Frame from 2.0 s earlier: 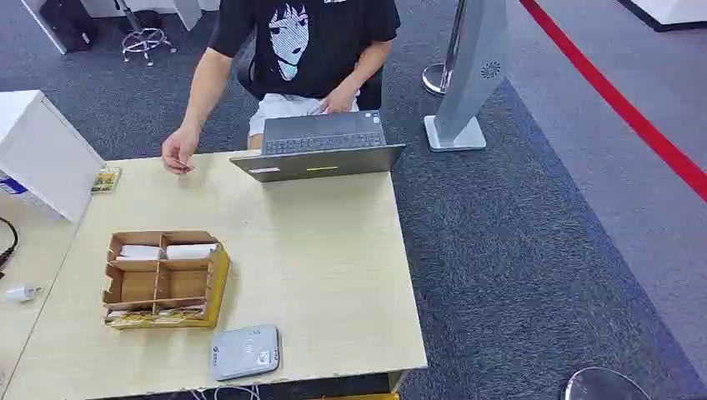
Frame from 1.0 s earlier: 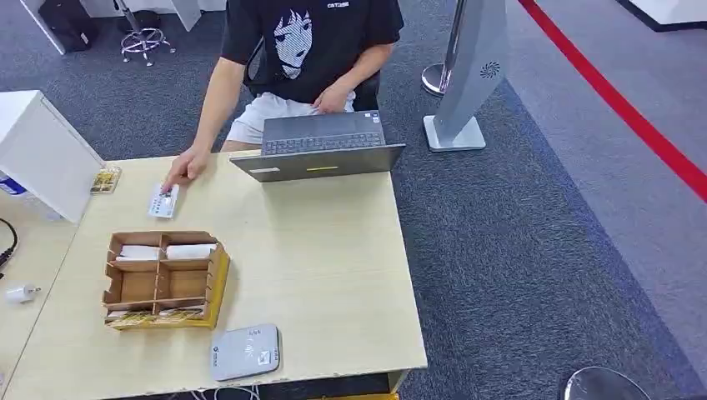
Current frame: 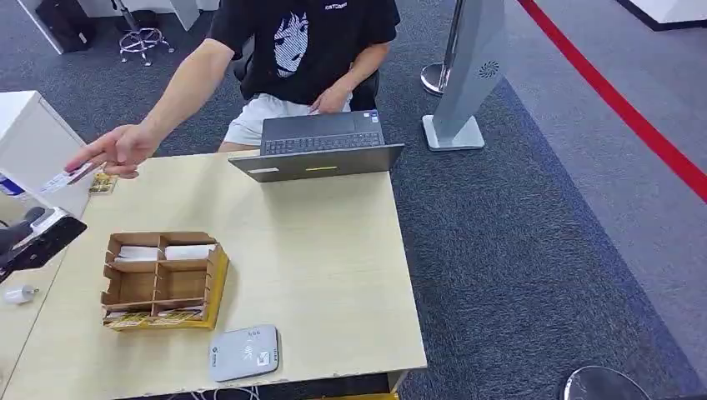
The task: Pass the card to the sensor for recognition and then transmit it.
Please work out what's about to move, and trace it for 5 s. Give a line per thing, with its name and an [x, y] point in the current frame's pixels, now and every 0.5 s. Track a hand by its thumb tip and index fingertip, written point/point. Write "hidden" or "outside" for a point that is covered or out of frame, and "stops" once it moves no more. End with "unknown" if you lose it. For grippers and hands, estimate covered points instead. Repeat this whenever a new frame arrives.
white ID card: [66, 178] [29, 184] [65, 193] [111, 214] [200, 284] [238, 315] [257, 321] [274, 323] [292, 325] [271, 309] [269, 325]
human hand on the left: [93, 166] [69, 167] [113, 165] [152, 165] [165, 174] stops
five-fingered robot hand: outside outside outside [102, 216]/[105, 196] [189, 289]/[198, 268] [228, 318]/[237, 299] [248, 322]/[256, 304] [266, 323]/[274, 306] [285, 324]/[292, 308] [261, 311]/[272, 292] [262, 325]/[273, 308]

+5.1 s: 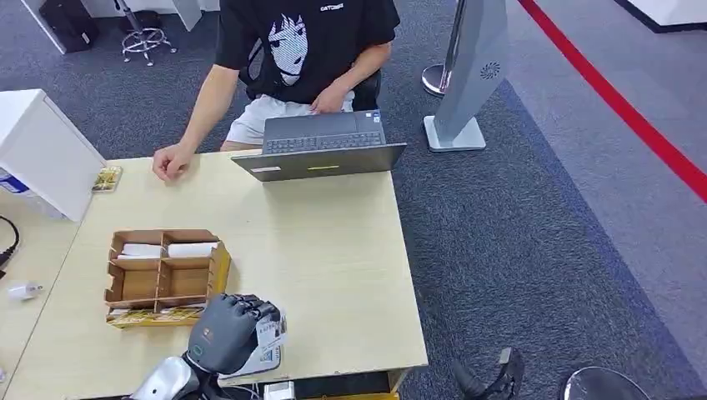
white ID card: [270, 330] [220, 383] [204, 389] [161, 342] [92, 262] [21, 182] [61, 113] [90, 125] [109, 157] [124, 182] [124, 182]
human hand on the left: [170, 175] [168, 175] [170, 173] [167, 171] [110, 165] [20, 157] [44, 105] [79, 117] [109, 148] [137, 173] [153, 175]
five-fingered robot hand: [264, 329]/[275, 313] [214, 380]/[222, 364] [200, 387]/[209, 371] [153, 342]/[164, 323] outside outside outside outside outside [140, 342]/[134, 318] [114, 351]/[117, 310]

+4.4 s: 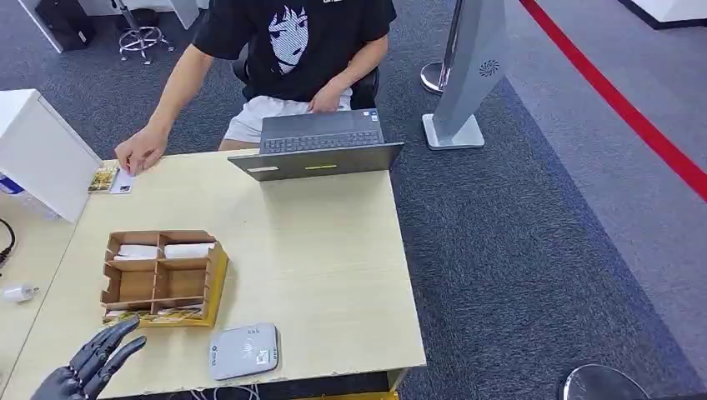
human hand on the left: [134, 172] [149, 175] [165, 177] [178, 179] [178, 179] [178, 179] [178, 179] [178, 179] [178, 179] [178, 179] [188, 177]
five-fingered robot hand: [145, 340]/[137, 319] [119, 349]/[120, 312] [94, 358]/[104, 304] [73, 365]/[89, 298] [69, 359]/[79, 294] [91, 338]/[95, 277] [108, 330]/[110, 270] [115, 330]/[117, 271] [124, 330]/[127, 272] [129, 330]/[133, 273] [122, 319]/[126, 306]

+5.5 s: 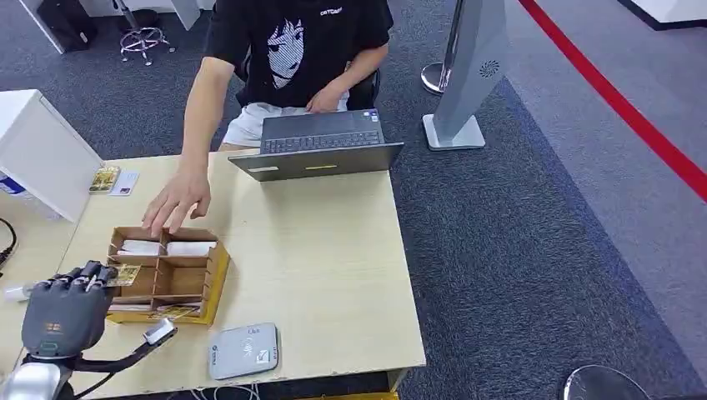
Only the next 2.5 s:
yellow patterned card: [120, 274] [91, 214] [94, 191] [205, 182] [203, 174] [201, 167]
human hand on the left: [194, 217] [117, 223] [84, 188] [207, 179] [212, 173] [217, 169]
five-fingered robot hand: [108, 284]/[112, 271] [82, 222]/[84, 209] [78, 208]/[78, 188] [85, 228]/[77, 165] outside outside

